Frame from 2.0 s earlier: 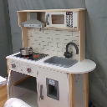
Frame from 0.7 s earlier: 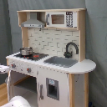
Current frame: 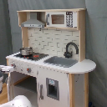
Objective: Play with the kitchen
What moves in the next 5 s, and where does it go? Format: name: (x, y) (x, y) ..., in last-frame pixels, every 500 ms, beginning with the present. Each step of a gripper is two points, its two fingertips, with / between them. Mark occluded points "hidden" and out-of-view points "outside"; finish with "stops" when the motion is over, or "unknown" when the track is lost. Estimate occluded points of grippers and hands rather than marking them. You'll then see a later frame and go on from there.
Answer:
gripper: (5, 66)/(12, 67) (6, 66)/(13, 67) (7, 65)/(14, 66) (10, 65)/(16, 67) (13, 66)/(13, 66) (13, 66)/(13, 66) (13, 66)/(13, 66) (13, 66)/(13, 66) (13, 66)/(13, 66) (11, 64)/(14, 68) (6, 58)/(12, 65)

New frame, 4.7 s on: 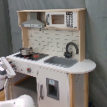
gripper: (10, 62)/(15, 69) (4, 58)/(10, 64) outside/(5, 63) outside outside outside outside outside outside outside outside

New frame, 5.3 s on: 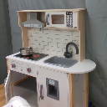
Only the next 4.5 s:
white toy oven door with window: (7, 90) (7, 90) (7, 90) (9, 90) (12, 91) (15, 91) (18, 91) (19, 90) (19, 90) (22, 90)
gripper: outside outside outside (3, 83)/(4, 93) (12, 85)/(12, 95) (16, 82)/(16, 92) (19, 79)/(20, 89) (19, 75)/(20, 85) (18, 77)/(19, 86) (23, 80)/(23, 90)

